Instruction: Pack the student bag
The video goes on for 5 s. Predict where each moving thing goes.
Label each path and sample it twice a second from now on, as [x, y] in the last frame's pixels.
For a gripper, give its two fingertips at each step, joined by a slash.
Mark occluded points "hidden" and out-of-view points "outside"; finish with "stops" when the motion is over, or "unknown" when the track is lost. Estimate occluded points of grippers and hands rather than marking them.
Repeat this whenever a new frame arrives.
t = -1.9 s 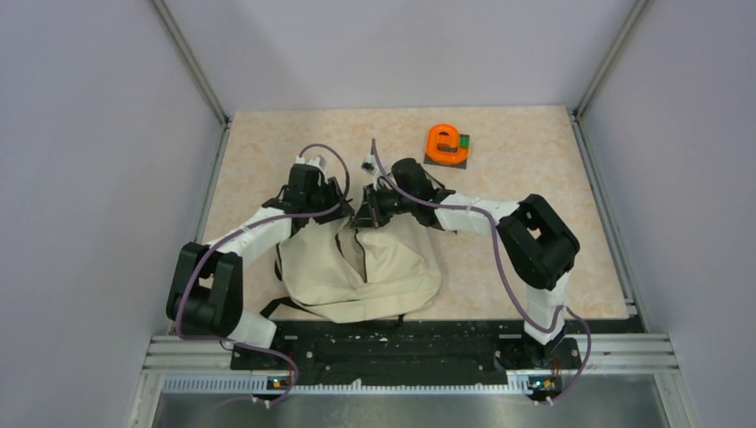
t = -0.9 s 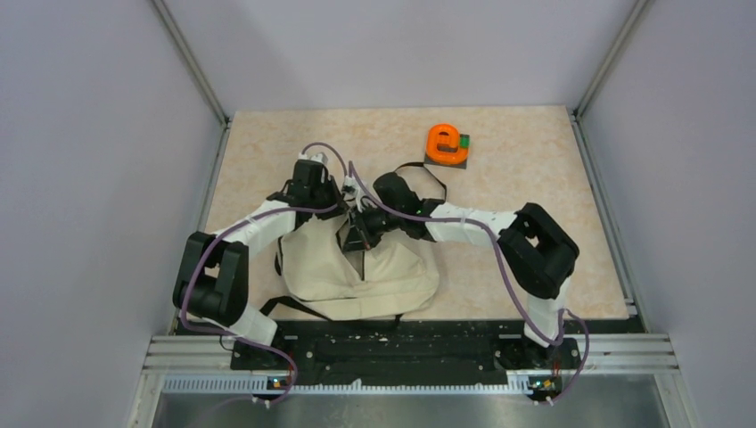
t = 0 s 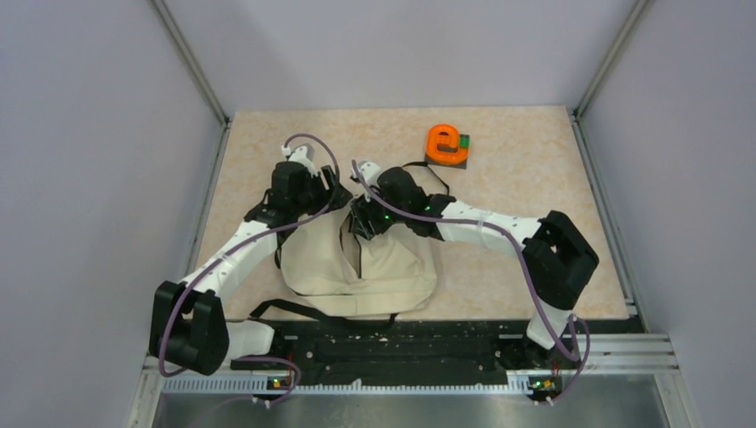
robot's left gripper: [332, 200]/[351, 195] [325, 208]/[346, 202] [318, 214]/[339, 206] [310, 217]/[331, 207] [311, 220]/[331, 210] [318, 224]/[337, 215] [322, 225]/[341, 216] [324, 224]/[342, 216] [328, 220]/[346, 213] [340, 203]/[354, 201] [351, 199]/[360, 198]
robot's right gripper: [352, 230]/[364, 219] [356, 227]/[364, 207] [345, 238]/[351, 215] [348, 230]/[353, 214] [348, 218]/[348, 217] [350, 213]/[350, 213] [354, 198]/[355, 197] [352, 191]/[353, 191] [355, 200]/[356, 200] [359, 185]/[359, 185] [357, 185]/[357, 185]

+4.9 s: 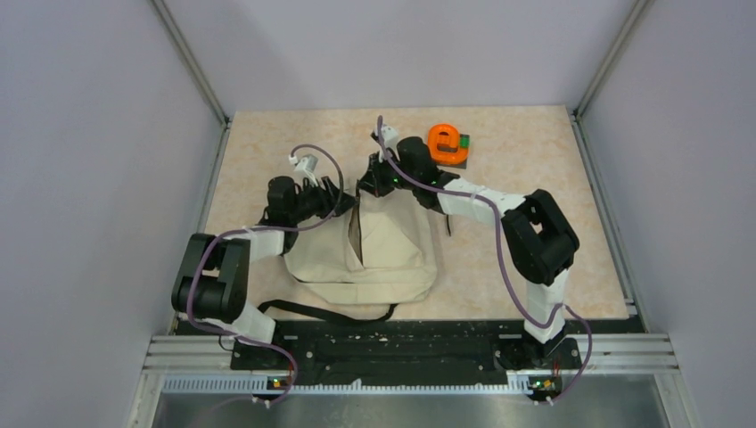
robot's left gripper: [349, 200]/[359, 199] [361, 194]/[363, 194] [365, 195]/[365, 195] [365, 196]/[365, 196] [360, 198]/[366, 199] [348, 195]/[362, 194] [352, 199]/[368, 199] [359, 203]/[361, 203] stops
robot's right gripper: [357, 185]/[358, 185] [358, 185]/[358, 185] [358, 185]/[364, 182] [353, 185]/[360, 181] [362, 190]/[362, 190] [369, 199]/[369, 199] [365, 207]/[366, 207] [355, 219]/[355, 219] [346, 234]/[346, 234] [352, 252]/[352, 252] [360, 273]/[360, 273]

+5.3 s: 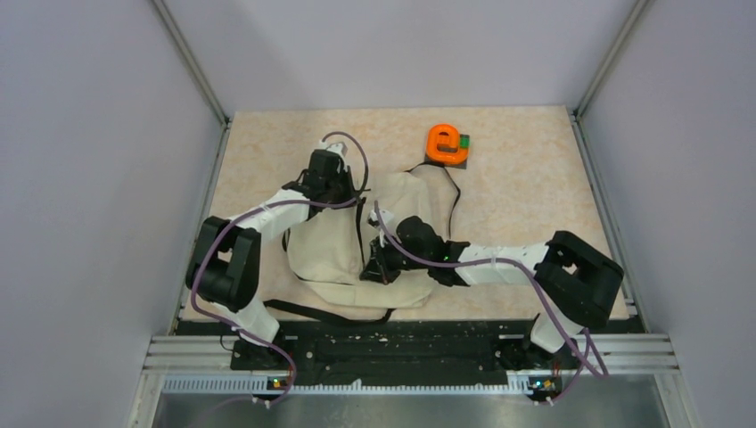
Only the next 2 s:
robot's left gripper: [358, 199]/[358, 199] [358, 200]/[358, 200] [342, 182]/[366, 179] [312, 186]/[340, 181] [262, 192]/[294, 179]
robot's right gripper: [359, 278]/[360, 277] [358, 284]/[359, 284] [350, 291]/[369, 266] [404, 224]/[431, 211] [488, 189]/[526, 193]

